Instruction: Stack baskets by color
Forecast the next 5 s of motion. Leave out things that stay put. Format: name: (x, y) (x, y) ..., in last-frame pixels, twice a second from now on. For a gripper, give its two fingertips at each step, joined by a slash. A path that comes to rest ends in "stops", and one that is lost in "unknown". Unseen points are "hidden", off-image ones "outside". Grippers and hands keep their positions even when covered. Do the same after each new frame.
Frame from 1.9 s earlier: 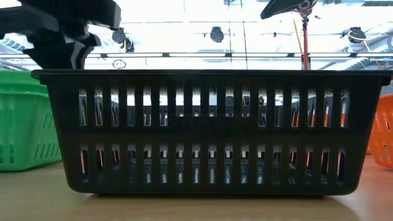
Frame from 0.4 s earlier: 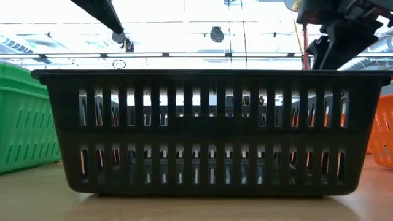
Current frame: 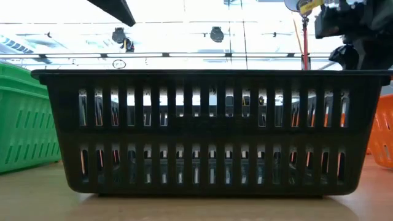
orange plastic basket: (330, 135) (330, 135) (330, 135) (330, 135) (334, 127) (346, 87) (362, 14) (380, 0) (375, 6) (373, 37) (379, 63)
robot's left gripper: (134, 25)/(133, 24) (141, 16)/(140, 16) (141, 14)/(140, 14) (141, 14)/(141, 13) (141, 14)/(141, 13) (144, 11)/(143, 10) (142, 8)/(141, 7) outside outside stops
robot's right gripper: (355, 90)/(346, 92) (350, 99)/(344, 98) (316, 105)/(315, 104) (318, 122)/(316, 121) (321, 119)/(321, 119) (333, 51)/(333, 51) outside outside outside outside outside

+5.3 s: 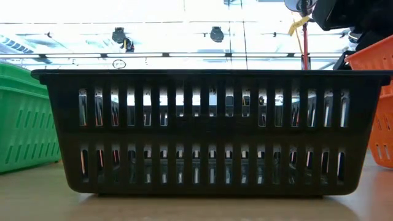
orange plastic basket: (381, 81) (383, 113) (384, 120) stops
orange plastic basket: (99, 139) (99, 139) (99, 139) (99, 139) (99, 139) (99, 139) (99, 139) (106, 124) (151, 84) (229, 62) (257, 63)
robot's left gripper: outside outside outside (135, 20)/(134, 15) (116, 60)/(115, 61) (91, 101)/(87, 103) (68, 123)/(62, 127) (65, 121)/(64, 122) (125, 67)/(125, 67) (191, 61)/(191, 61) (218, 62)/(218, 63)
robot's right gripper: outside outside outside (353, 19)/(342, 33) (344, 21)/(333, 33) (338, 23)/(327, 33) (324, 23)/(315, 32) (315, 3)/(305, 15) outside/(269, 4) (255, 20)/(254, 27) (270, 50)/(268, 51)

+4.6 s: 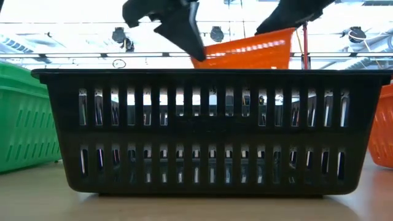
orange plastic basket: (245, 60) (260, 64) (263, 64) (269, 61) (272, 69) (306, 47) (340, 24) (356, 37) (366, 58) (377, 80) (380, 98)
robot's left gripper: (204, 59)/(203, 59) (218, 62)/(218, 62) (220, 60)/(220, 60) (229, 52)/(228, 53) (234, 48)/(234, 49) outside outside outside stops
robot's right gripper: (258, 28)/(257, 33) (270, 51)/(268, 52) (274, 58)/(273, 58) (277, 60)/(275, 61) (276, 62)/(276, 62) (292, 63)/(292, 63) (359, 25)/(358, 26) outside outside outside outside

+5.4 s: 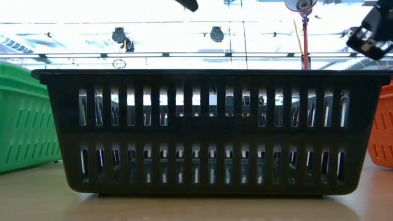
black plastic basket: (172, 136) (172, 136) (172, 136) (172, 136) (172, 136) (172, 136) (170, 133) (175, 104) (192, 28) (206, 0) hidden
robot's left gripper: (196, 10)/(197, 7) (155, 71)/(155, 74) (118, 107)/(108, 108) (121, 116)/(109, 117) (126, 120)/(114, 120) (119, 125)/(111, 125) (120, 128)/(119, 128) (148, 100)/(147, 101) (185, 10)/(185, 9) outside outside
robot's right gripper: outside/(383, 30) (378, 13)/(363, 28) (379, 16)/(362, 29) (380, 16)/(361, 28) outside/(355, 7) outside/(356, 9) outside/(356, 10) (342, 7)/(330, 17) (332, 16)/(323, 24) (362, 15)/(347, 25) (366, 9)/(349, 21)

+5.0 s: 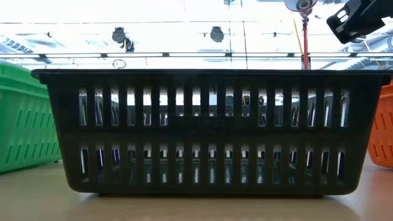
black plastic basket: hidden hidden hidden (167, 7) (179, 15) (185, 16) (191, 16) (201, 13) (220, 5) (226, 9) (228, 15)
robot's right gripper: (366, 9)/(349, 21) (366, 6)/(349, 17) outside outside outside outside outside outside outside outside outside

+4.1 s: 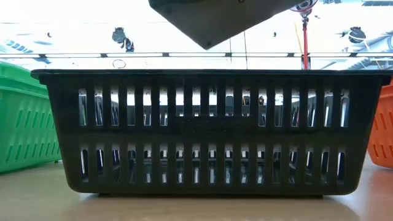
black plastic basket: (224, 3) (227, 10) (229, 17) (230, 28) (224, 56) (219, 83) (195, 117) stops
black plastic basket: (212, 131) (212, 131) (212, 131) (213, 131) (217, 131) (221, 131) (195, 131) stops
robot's left gripper: outside outside outside outside outside outside outside outside (100, 4)/(97, 2) (191, 63)/(191, 63) (198, 99)/(200, 101)
robot's right gripper: outside outside outside outside (326, 34)/(325, 34) (319, 44)/(301, 41) (299, 40)/(272, 40) outside outside (280, 5)/(271, 7) (273, 79)/(268, 77)

